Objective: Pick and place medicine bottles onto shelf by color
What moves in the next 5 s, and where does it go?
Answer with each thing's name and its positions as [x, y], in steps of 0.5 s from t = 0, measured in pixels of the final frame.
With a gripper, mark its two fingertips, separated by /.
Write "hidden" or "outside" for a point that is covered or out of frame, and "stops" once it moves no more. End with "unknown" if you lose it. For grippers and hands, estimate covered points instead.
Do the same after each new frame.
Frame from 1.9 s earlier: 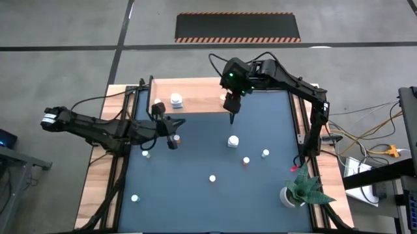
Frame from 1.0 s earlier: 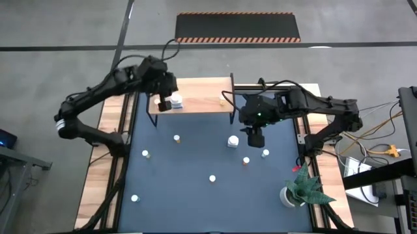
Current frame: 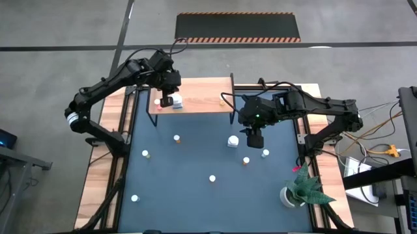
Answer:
robot's left gripper: [178, 90]/[178, 90] [176, 88]/[176, 88] [178, 91]/[178, 91] [178, 92]/[178, 92] [174, 108]/[174, 108] [175, 109]/[175, 109] [173, 107]/[173, 107] [174, 107]/[174, 107] [184, 131]/[184, 131] [181, 152]/[181, 152] [175, 137]/[177, 144]
robot's right gripper: [239, 131]/[239, 123] [239, 131]/[239, 123] [239, 131]/[239, 123] [239, 131]/[239, 123] [239, 131]/[239, 123] [239, 131]/[239, 123] [240, 131]/[239, 123] [240, 132]/[240, 125] [238, 146]/[236, 138] [233, 161]/[231, 153] [233, 160]/[231, 152]

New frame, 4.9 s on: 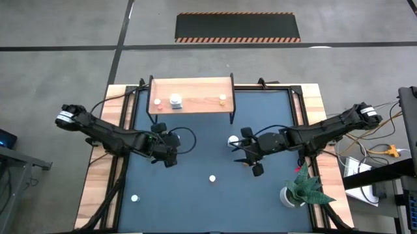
small orange bottle with white cap: [177, 139] hidden [177, 139] [179, 140] [189, 145] [180, 123] [166, 94] [160, 85] [161, 90] stops
robot's left gripper: [175, 139]/[177, 144] [176, 134]/[179, 140] [176, 134]/[179, 141] [177, 136]/[178, 139] [187, 141]/[188, 145] [175, 106]/[177, 111] [152, 76]/[156, 80] [157, 83]/[161, 86] [157, 88]/[160, 90] [157, 89]/[162, 92] [154, 87]/[160, 92]

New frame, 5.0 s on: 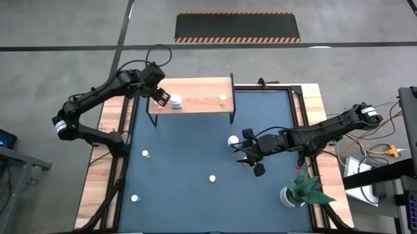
robot's left gripper: [154, 87]/[160, 92] [158, 84]/[161, 86] [160, 85]/[160, 85] [160, 88]/[160, 88] [159, 89]/[159, 89] [159, 89]/[159, 89] [157, 90]/[157, 90] [157, 88]/[157, 88] [177, 104]/[177, 104] [195, 155]/[195, 155] [192, 150]/[192, 151]
robot's right gripper: [235, 161]/[232, 154] [235, 162]/[233, 154] [235, 162]/[233, 154] [235, 162]/[233, 154] [235, 162]/[233, 154] [235, 162]/[233, 154] [235, 162]/[233, 154] [235, 161]/[233, 154] [234, 162]/[232, 154] [225, 166]/[224, 158] [213, 178]/[211, 167]

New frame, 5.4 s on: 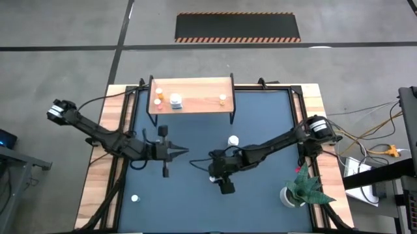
small pink bottle with white cap: [212, 179] [212, 179] [212, 179] [205, 166] [192, 142] [187, 113] [191, 102] stops
robot's left gripper: [188, 150]/[188, 150] [181, 151]/[181, 152] [180, 155]/[180, 155] [175, 148]/[175, 148] [169, 143]/[169, 143] stops
robot's right gripper: [211, 184]/[209, 174] [210, 185]/[208, 176] [209, 183]/[208, 178] [208, 178]/[207, 173] [190, 142]/[190, 137] [185, 113]/[186, 108] [189, 102]/[190, 98] [190, 102]/[192, 97] [190, 99]/[192, 93] [196, 101]/[197, 98] [195, 103]/[196, 101]

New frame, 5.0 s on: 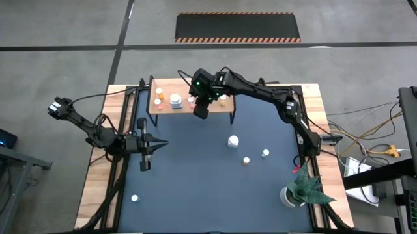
large white square bottle: [233, 142] [233, 142] [233, 142] [233, 142] hidden hidden hidden hidden [233, 142] [226, 138] [215, 132]
robot's right gripper: [195, 103]/[196, 101] [201, 114]/[201, 113] [214, 142]/[214, 140] [217, 149]/[217, 147] [200, 148]/[200, 148] [213, 151]/[213, 147] [227, 151]/[226, 139] [233, 146]/[235, 135] [229, 146]/[230, 137] [228, 147]/[230, 140] [217, 142]/[218, 134]

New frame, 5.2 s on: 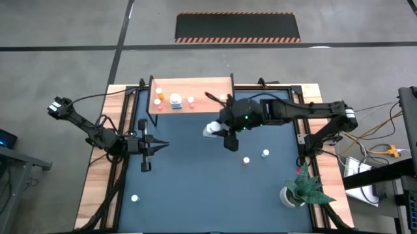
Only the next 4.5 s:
large white square bottle: [211, 130] [195, 114] [199, 83] [200, 88] [200, 90] [200, 90] [197, 91] [191, 91] [188, 90] [184, 90]
robot's right gripper: [212, 133]/[212, 125] [196, 116]/[196, 107] [199, 84]/[200, 77] [199, 91]/[199, 84] [199, 92]/[199, 83] [206, 86]/[207, 79] [206, 91]/[206, 91] [200, 91]/[200, 91] [195, 87]/[195, 87] [191, 86]/[191, 86]

